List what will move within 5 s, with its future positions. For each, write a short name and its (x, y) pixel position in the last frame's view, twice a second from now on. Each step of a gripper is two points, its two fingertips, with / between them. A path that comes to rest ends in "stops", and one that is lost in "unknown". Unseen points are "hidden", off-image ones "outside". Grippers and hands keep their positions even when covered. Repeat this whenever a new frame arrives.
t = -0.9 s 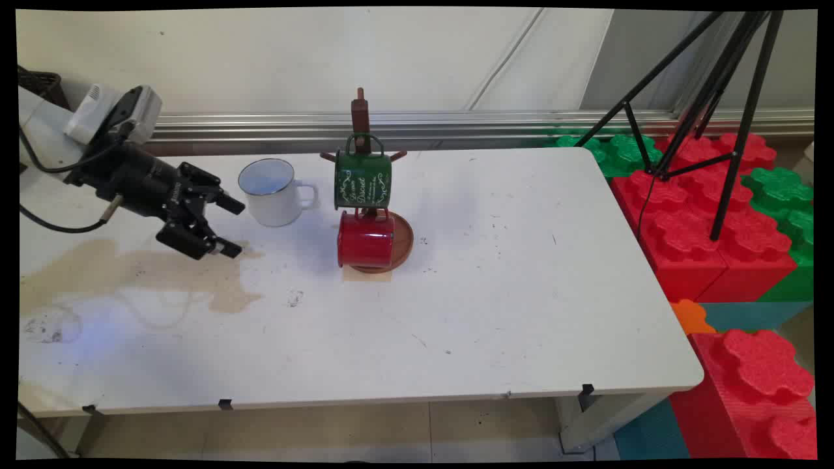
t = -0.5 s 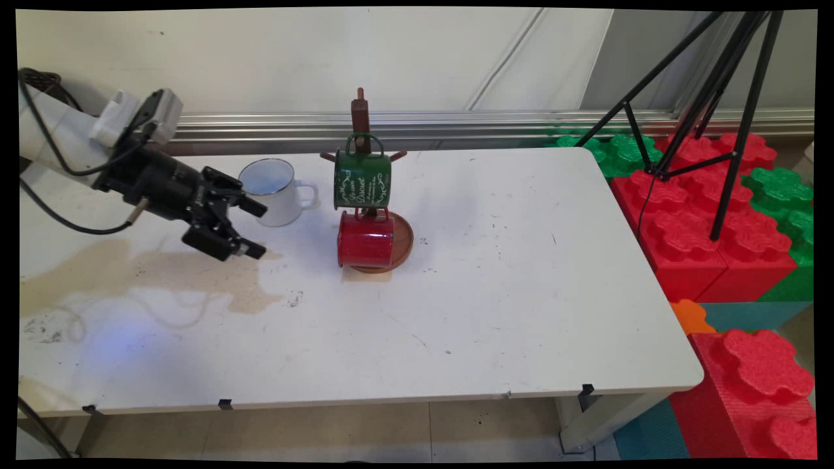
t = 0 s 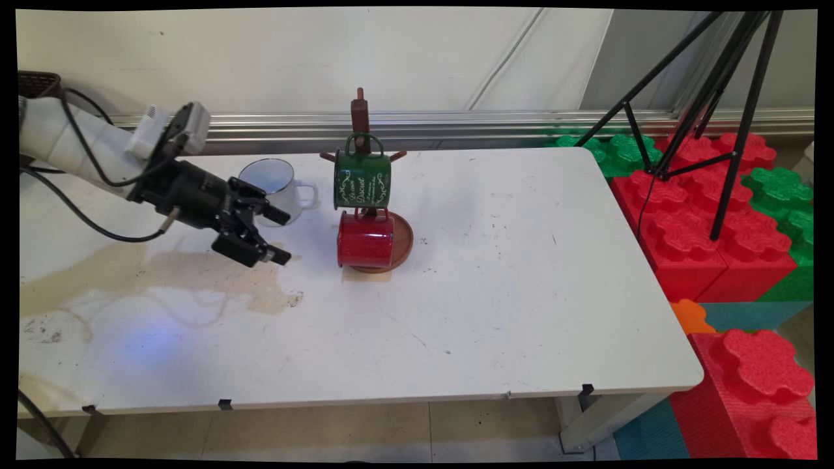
robot gripper: (288, 261)/(288, 220) (305, 270)/(304, 231) (317, 272)/(314, 234) (333, 269)/(326, 234) (344, 261)/(334, 231) (346, 257)/(334, 231) (348, 255)/(334, 231) (350, 253)/(336, 233) (352, 250)/(344, 240) stops

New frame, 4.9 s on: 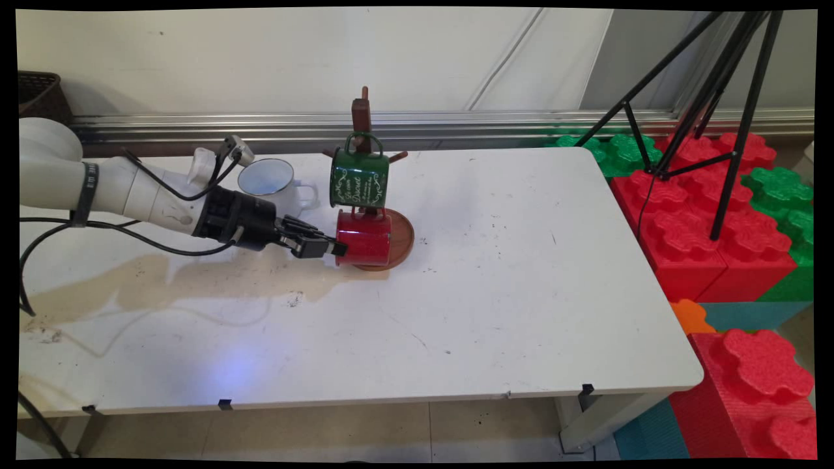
red mug: (364, 237) (362, 239) (357, 249) (348, 261) (329, 269) (306, 261) (280, 250) (261, 238) (252, 237) (243, 236) (236, 236)
robot gripper: (347, 250)/(344, 244) (348, 251)/(345, 245) (341, 262)/(339, 255) (330, 274)/(329, 268) (309, 282)/(310, 275) (284, 273)/(285, 267) (258, 253)/(259, 248) (239, 243)/(242, 237) (231, 244)/(233, 238) (223, 245)/(224, 239) (216, 246)/(218, 240)

